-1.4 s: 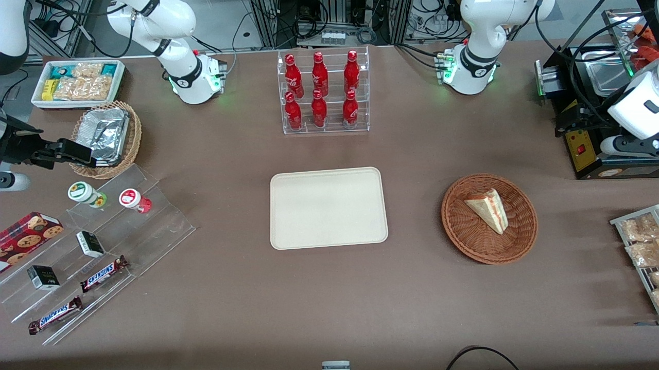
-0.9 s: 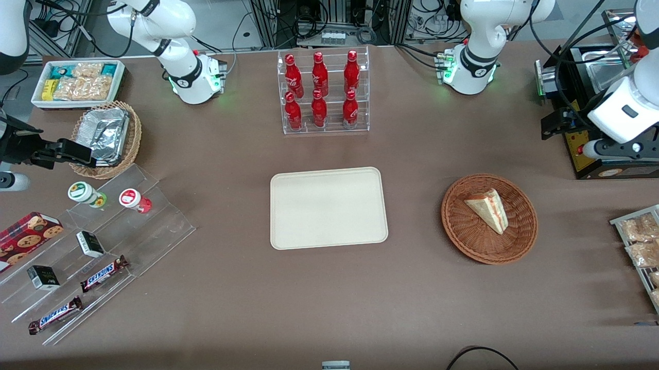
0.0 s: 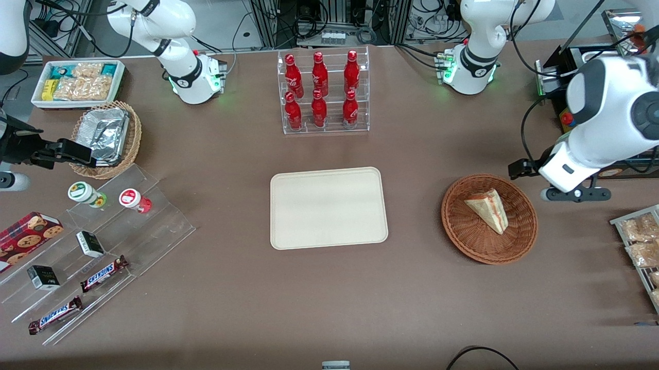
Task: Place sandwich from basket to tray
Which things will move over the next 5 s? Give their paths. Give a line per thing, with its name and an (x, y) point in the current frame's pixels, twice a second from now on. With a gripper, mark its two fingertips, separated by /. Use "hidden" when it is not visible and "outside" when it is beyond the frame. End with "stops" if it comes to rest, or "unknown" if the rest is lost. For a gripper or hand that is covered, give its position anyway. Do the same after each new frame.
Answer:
triangular sandwich: (489, 210) (489, 210) (489, 210) (489, 210) (489, 210) (489, 210) (489, 210) (489, 210) (494, 212) (482, 215) (433, 216)
gripper: (513, 177)/(548, 176) (501, 189)/(532, 185) (498, 200)/(523, 186) (489, 208)/(509, 190) (486, 209)/(506, 191) (481, 211)/(501, 193) (479, 209)/(497, 193) (482, 205)/(489, 198) (489, 204)/(493, 201) (482, 204)/(486, 202) (432, 195)/(437, 194)

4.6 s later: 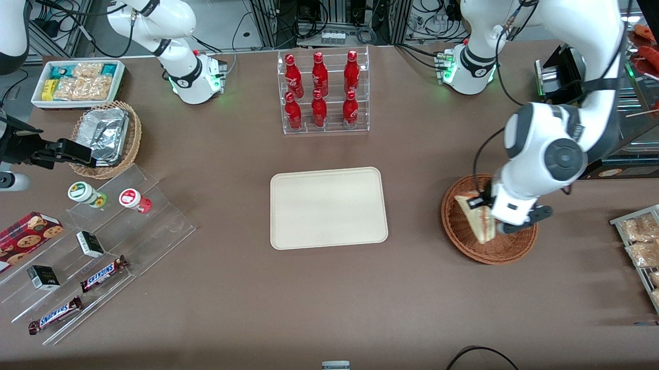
triangular sandwich: (479, 216) (425, 216) (375, 213) (344, 207) (333, 202) stops
gripper: (475, 204)/(479, 202) (424, 195)/(430, 194) (369, 196)/(374, 196) (340, 193)/(345, 192) (330, 187)/(335, 186) (328, 187)/(333, 186) (328, 190)/(332, 189) (319, 191)/(340, 187) (312, 187)/(340, 182) (331, 185)/(364, 182) (400, 196)/(435, 201)

